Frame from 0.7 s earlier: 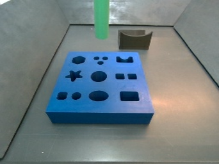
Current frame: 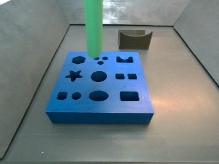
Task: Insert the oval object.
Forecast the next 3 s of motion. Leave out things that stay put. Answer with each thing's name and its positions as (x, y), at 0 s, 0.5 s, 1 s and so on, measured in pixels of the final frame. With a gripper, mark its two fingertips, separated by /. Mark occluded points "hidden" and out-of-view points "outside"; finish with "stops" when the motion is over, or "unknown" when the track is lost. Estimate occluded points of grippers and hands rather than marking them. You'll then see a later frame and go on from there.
green oval peg: (94, 27) (90, 36) (87, 49) (87, 59) (95, 64) (98, 66) (94, 68)
gripper: outside (97, 13)/(79, 8) (91, 42)/(80, 33) (85, 55)/(83, 43) (94, 60)/(96, 48) (93, 61)/(96, 50) (89, 70)/(93, 58)

